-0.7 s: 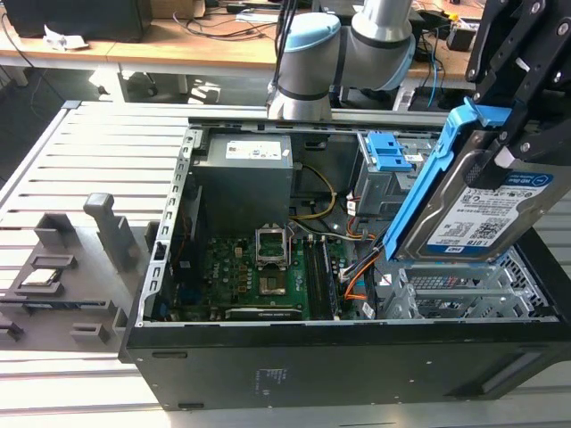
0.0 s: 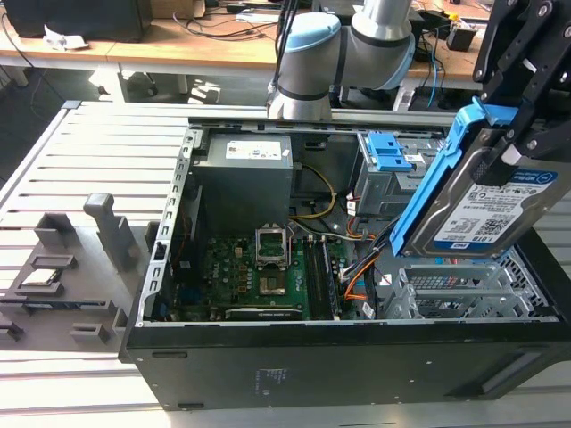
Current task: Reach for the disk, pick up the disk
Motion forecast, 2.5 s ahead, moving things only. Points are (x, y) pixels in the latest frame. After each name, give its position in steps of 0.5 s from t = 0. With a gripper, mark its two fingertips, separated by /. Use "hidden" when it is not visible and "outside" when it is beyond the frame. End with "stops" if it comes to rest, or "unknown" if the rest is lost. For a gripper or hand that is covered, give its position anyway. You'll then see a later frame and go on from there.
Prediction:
hard disk in blue caddy: (487, 185) (493, 186) (498, 189) (501, 196) (505, 203) (509, 210)
gripper: (479, 146)/(494, 172) (485, 147)/(500, 172) (491, 150)/(506, 175) (492, 157)/(507, 182) (495, 165)/(510, 190) (500, 174)/(515, 200)

